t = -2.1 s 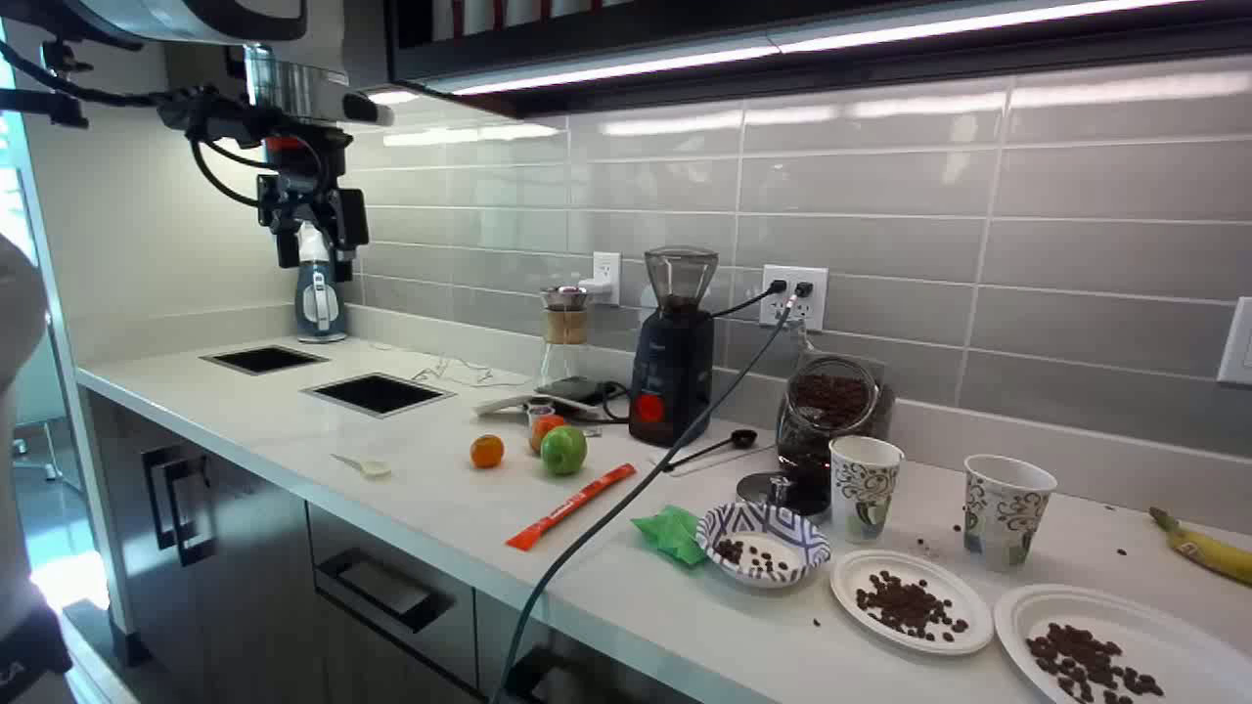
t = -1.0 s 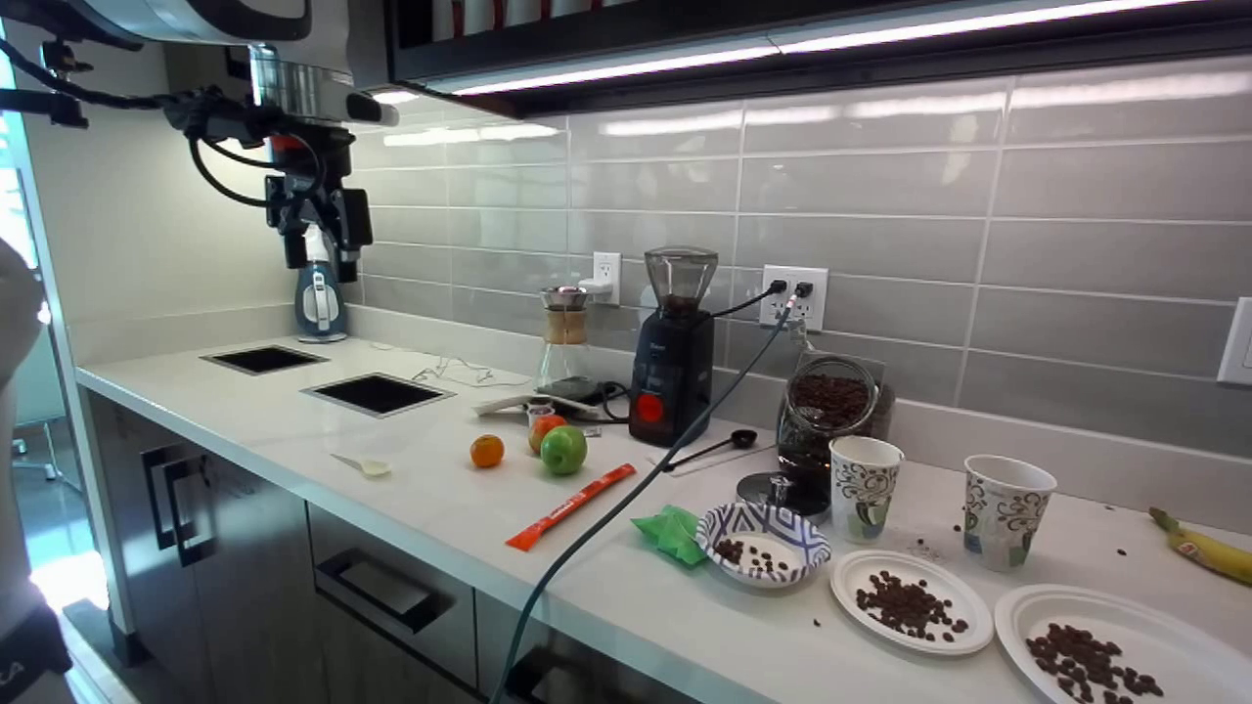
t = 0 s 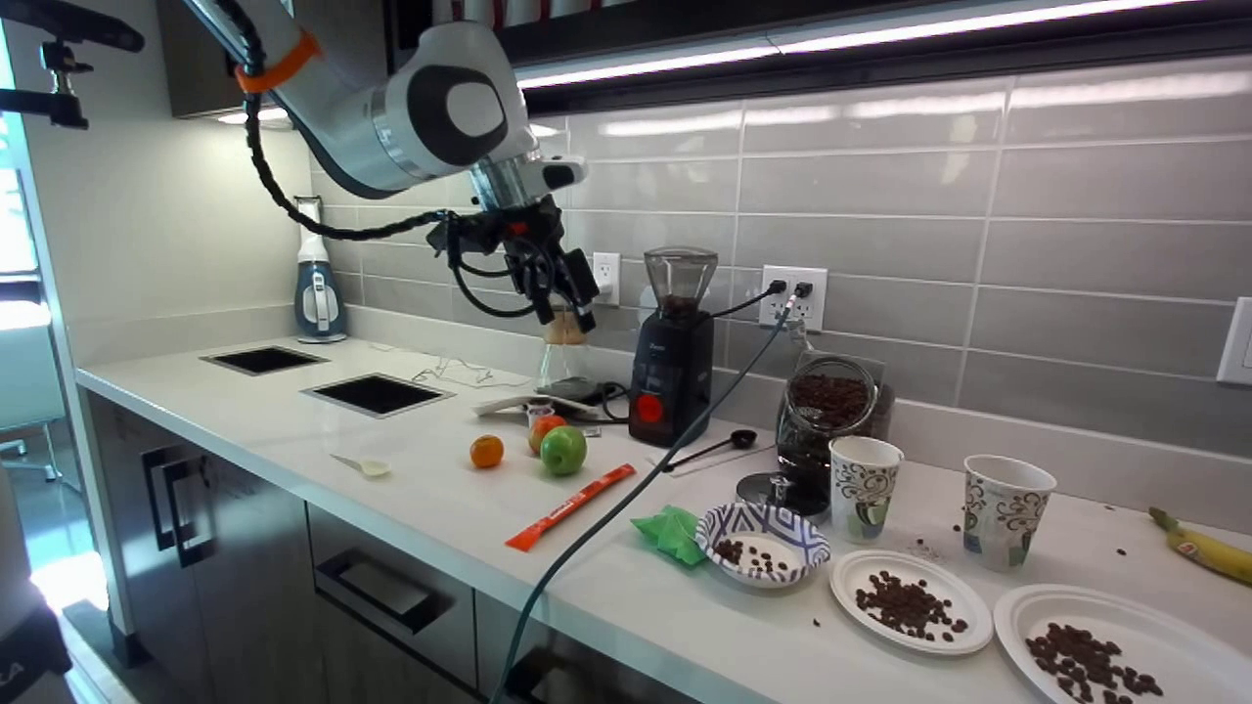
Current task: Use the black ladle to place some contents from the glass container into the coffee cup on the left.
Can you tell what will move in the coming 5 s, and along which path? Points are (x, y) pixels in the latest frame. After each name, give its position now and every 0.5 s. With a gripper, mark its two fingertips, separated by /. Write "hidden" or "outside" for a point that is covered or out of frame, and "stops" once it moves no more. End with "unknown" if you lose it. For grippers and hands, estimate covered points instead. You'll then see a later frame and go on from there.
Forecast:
gripper: (588, 327)/(549, 320) (612, 352)/(573, 345) (614, 353)/(575, 346) (642, 383)/(605, 375) (672, 410)/(635, 397) (692, 435)/(654, 417) (700, 438)/(663, 420) (705, 444)/(668, 427) (707, 454)/(671, 441) (702, 460)/(676, 450) (704, 461)/(682, 453)

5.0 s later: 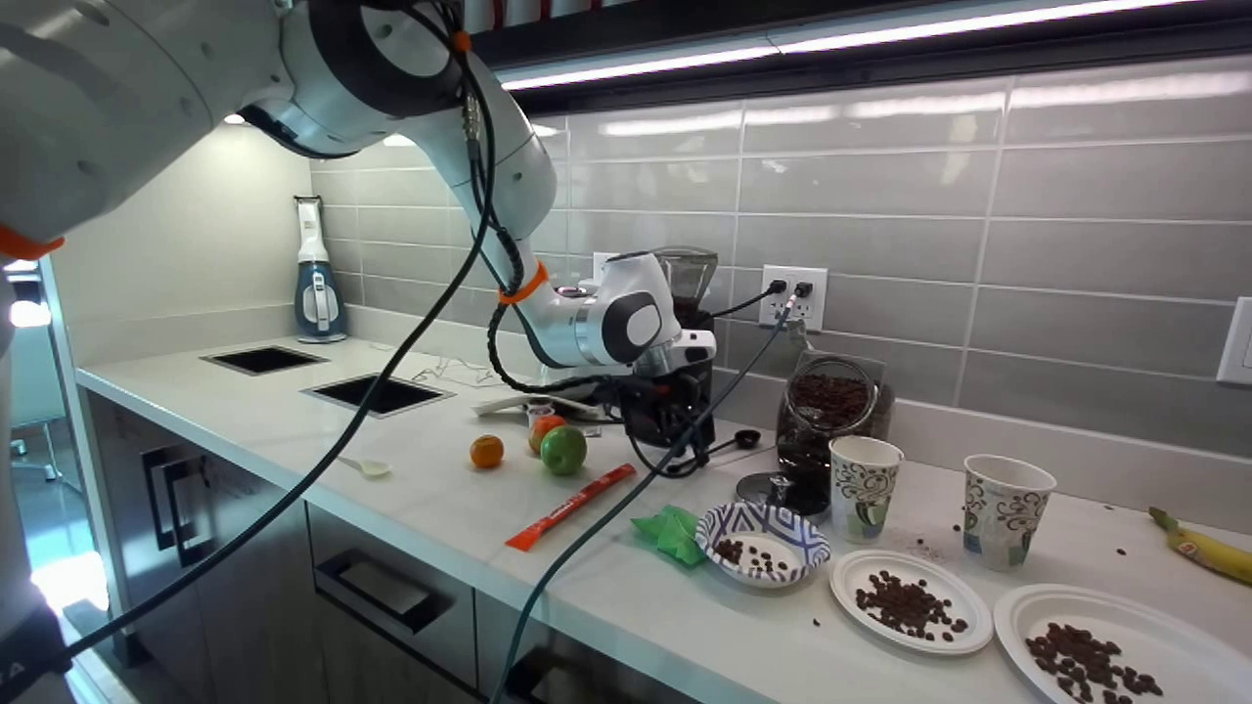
black ladle: (716, 450) (714, 448) (708, 440) (699, 430) (684, 417) (659, 400) (634, 383) (639, 365) (680, 347) (715, 344) (747, 352)
gripper: (704, 461)/(682, 453) (697, 457)/(692, 455) (696, 457)/(693, 456) (682, 443)/(679, 442) (668, 433)/(664, 432) (630, 423)/(627, 422) (593, 399)/(590, 398) (605, 348)/(602, 347) (660, 337)/(657, 336) (663, 339)/(660, 338) (728, 351)/(722, 352)

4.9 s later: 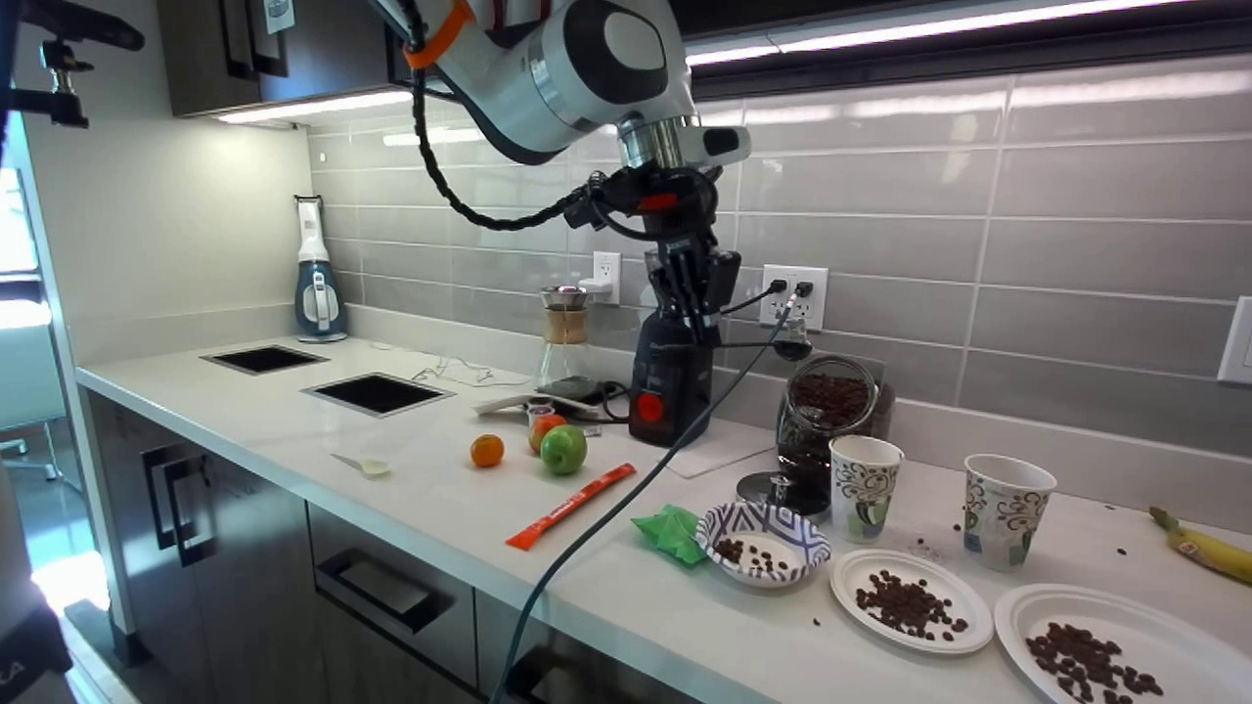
black ladle: (738, 348) (773, 361) (791, 367) (805, 376) (820, 390) (827, 399) (833, 405) stops
gripper: (711, 348)/(707, 348) (755, 362)/(749, 363) (781, 368)/(774, 370) (802, 372)/(796, 374) (821, 384)/(815, 387) (839, 391)/(833, 394) (847, 400)/(842, 403) (863, 386)/(858, 390) (863, 391)/(859, 395) (860, 401)/(856, 405) (858, 405)/(853, 408)

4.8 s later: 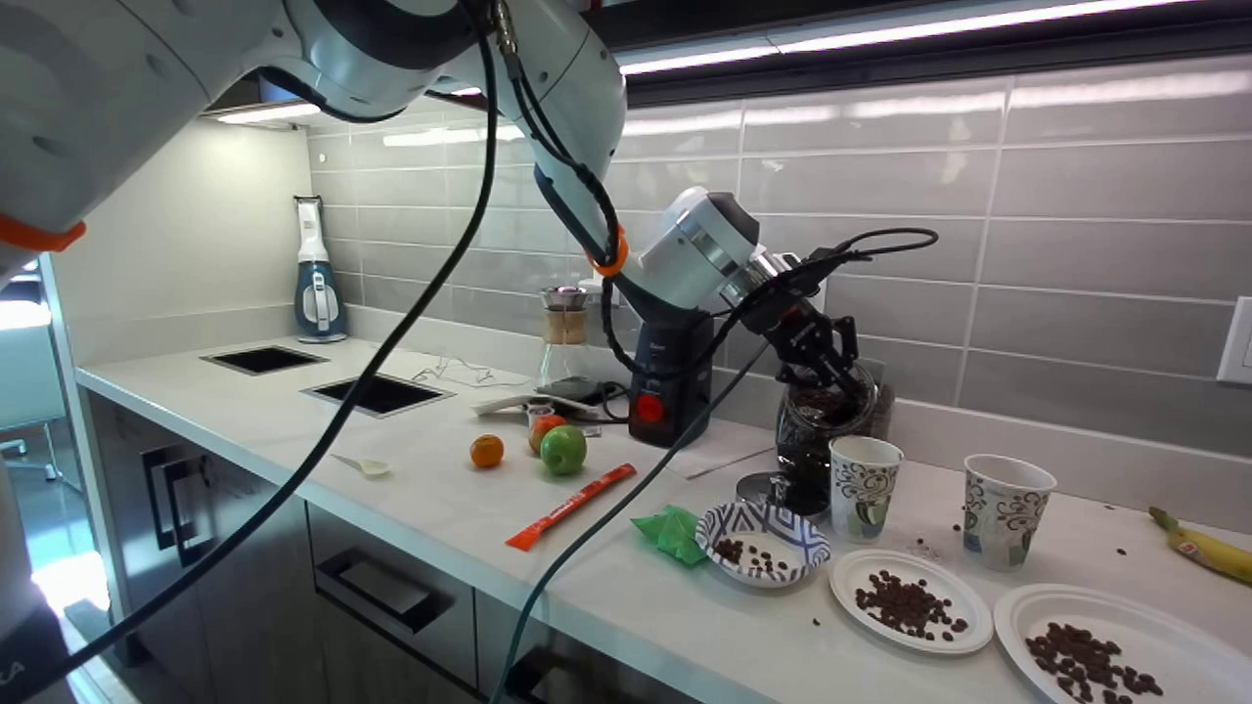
black ladle: (841, 411) (836, 411) (831, 411) (825, 410) (819, 405) (814, 401) (802, 398) (787, 395) (798, 399) (816, 403) (833, 401)
gripper: (862, 394)/(858, 398) (849, 416)/(843, 420) (837, 420)/(831, 422) (820, 420)/(815, 421) (819, 414)/(814, 414) (807, 401)/(801, 402) (786, 403)/(780, 403) (772, 400)/(766, 401) (766, 395)/(761, 395) (783, 406)/(777, 406) (803, 410)/(797, 410)

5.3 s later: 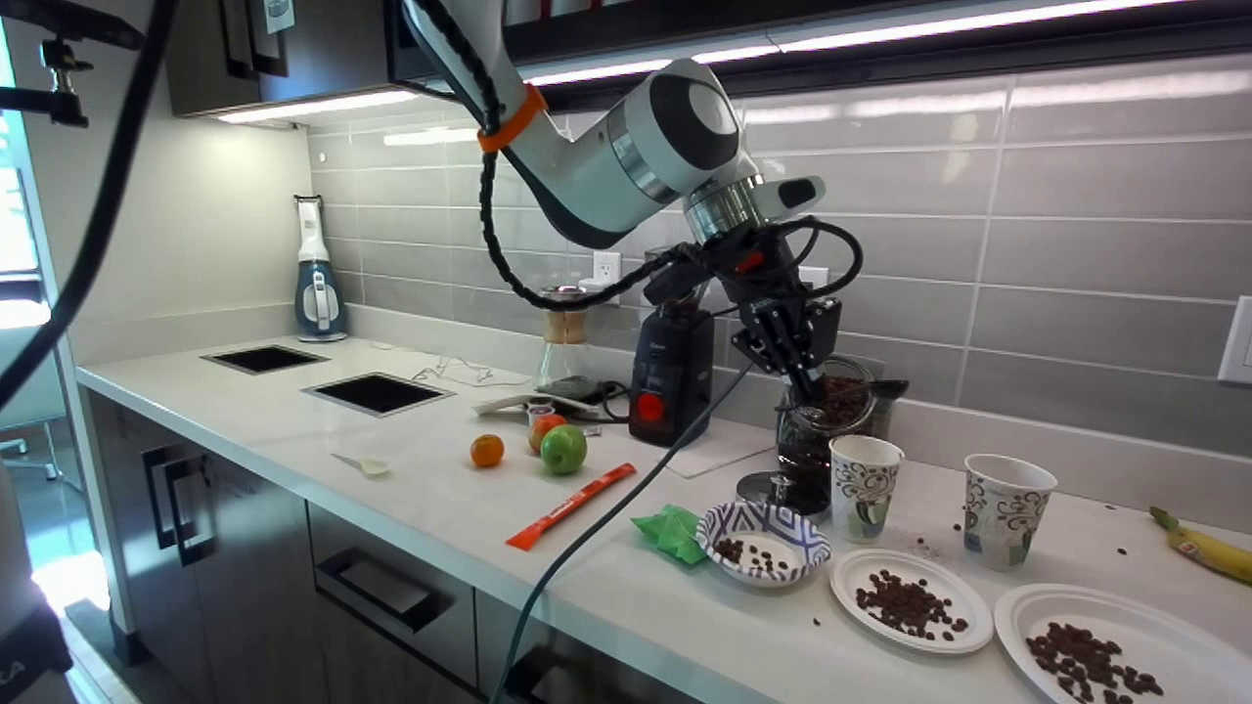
black ladle: (845, 397) (852, 399) (850, 400) (847, 402) (850, 402) (858, 401) (865, 395) (871, 388) (878, 375) stops
gripper: (821, 401)/(815, 403) (841, 403)/(834, 405) (843, 403)/(836, 407) (835, 404)/(829, 408) (843, 391)/(837, 397) (852, 386)/(847, 392) (856, 380)/(851, 386) (869, 361)/(865, 368) (878, 355)/(875, 361) stops

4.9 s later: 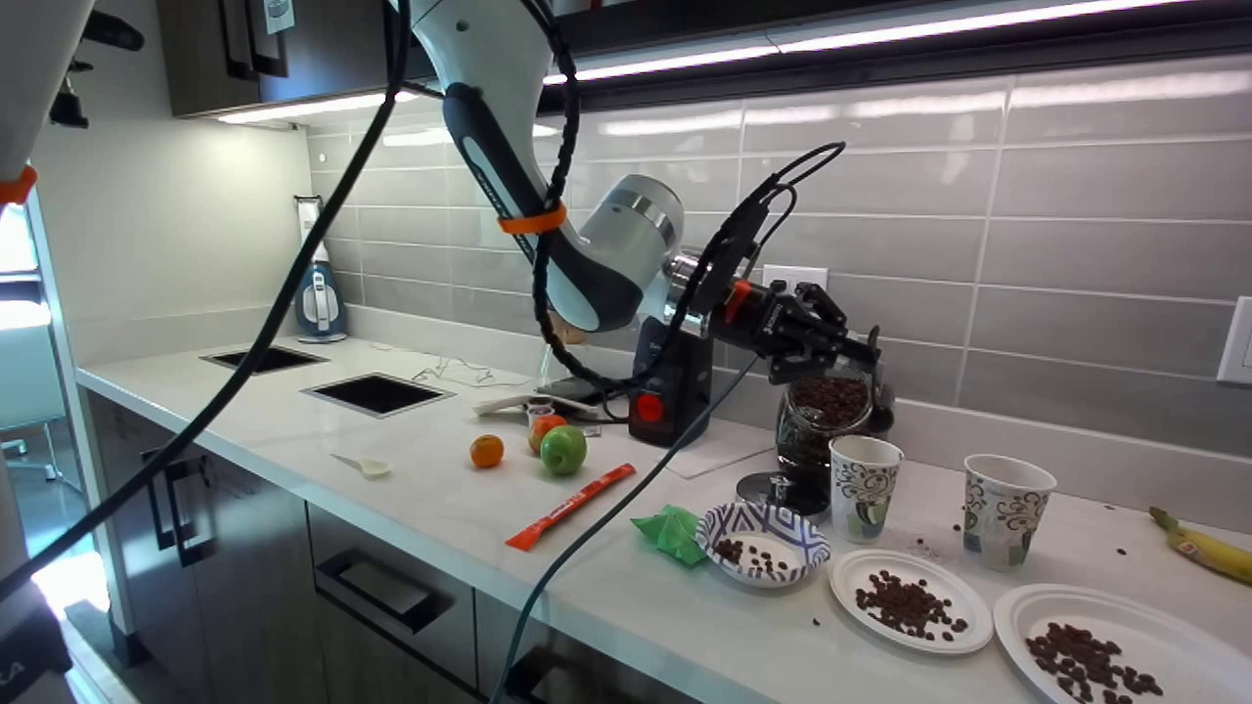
black ladle: (878, 379) (878, 379) (878, 360) (874, 351) (867, 347) (861, 344) (871, 338) (872, 327) (867, 323) (890, 299) (892, 301)
gripper: (876, 356)/(874, 362) (876, 355)/(874, 361) (876, 338)/(875, 344) (876, 317)/(876, 322) (862, 315)/(863, 320) (850, 311)/(852, 314) (856, 300)/(858, 302) (852, 289)/(854, 290) (845, 284)/(848, 285) (866, 256)/(868, 259) (893, 263)/(894, 267)

